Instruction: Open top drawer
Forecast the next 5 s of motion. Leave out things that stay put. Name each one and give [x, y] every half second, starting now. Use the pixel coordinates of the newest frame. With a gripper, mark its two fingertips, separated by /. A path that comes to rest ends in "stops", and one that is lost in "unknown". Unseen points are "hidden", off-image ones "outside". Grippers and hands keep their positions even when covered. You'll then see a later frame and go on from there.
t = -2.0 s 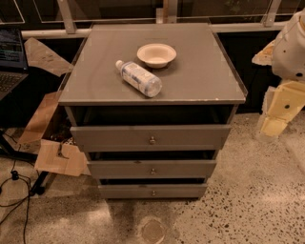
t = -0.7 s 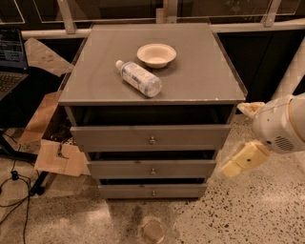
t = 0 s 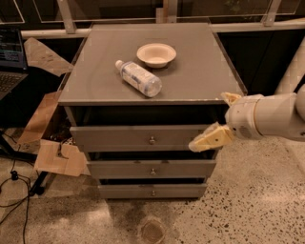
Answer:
robot gripper: [222, 95]/[191, 147] [212, 97]/[186, 136] [202, 107]/[191, 124] [196, 113]/[195, 117] [195, 115]/[194, 118] [194, 121]/[193, 124] [193, 123]/[193, 126] [194, 122]/[193, 125] [194, 119]/[193, 121] [194, 116]/[193, 118] [194, 115]/[193, 117]

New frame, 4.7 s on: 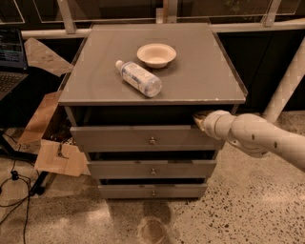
robot gripper: [194, 114]/[193, 117] [195, 115]/[194, 117] [195, 115]/[194, 117] [196, 116]/[195, 118] [196, 117]/[195, 120] [197, 119]/[196, 121] [197, 121]/[196, 123] [196, 123]/[196, 126] [195, 124]/[194, 127] [194, 122]/[194, 125] [193, 121]/[192, 123]

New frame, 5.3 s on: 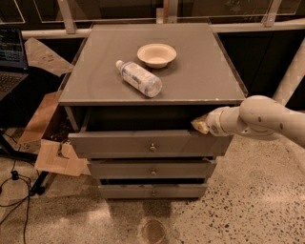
gray top drawer: [151, 132] [151, 133] [151, 133] [151, 137] [152, 141] [152, 141] [152, 141] [152, 141] [152, 142] [152, 144] [152, 145]
robot gripper: [192, 122]/[192, 124] [192, 123]/[191, 125] [192, 123]/[191, 126] [192, 129]/[192, 132] [192, 138]/[192, 141] [192, 133]/[191, 136] [190, 133]/[190, 135] [190, 135]/[189, 137] [189, 136]/[189, 139] [191, 141]/[191, 143] [192, 142]/[192, 145]

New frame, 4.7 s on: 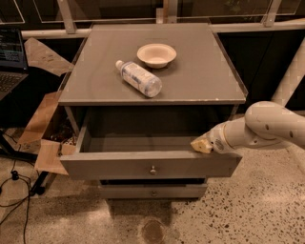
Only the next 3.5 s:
robot gripper: [192, 142]/[192, 145] [192, 142]/[192, 144] [193, 142]/[193, 144] [190, 141]/[190, 144] [188, 141]/[188, 144] [187, 142]/[187, 145] [188, 145]/[185, 150] [193, 146]/[183, 157]

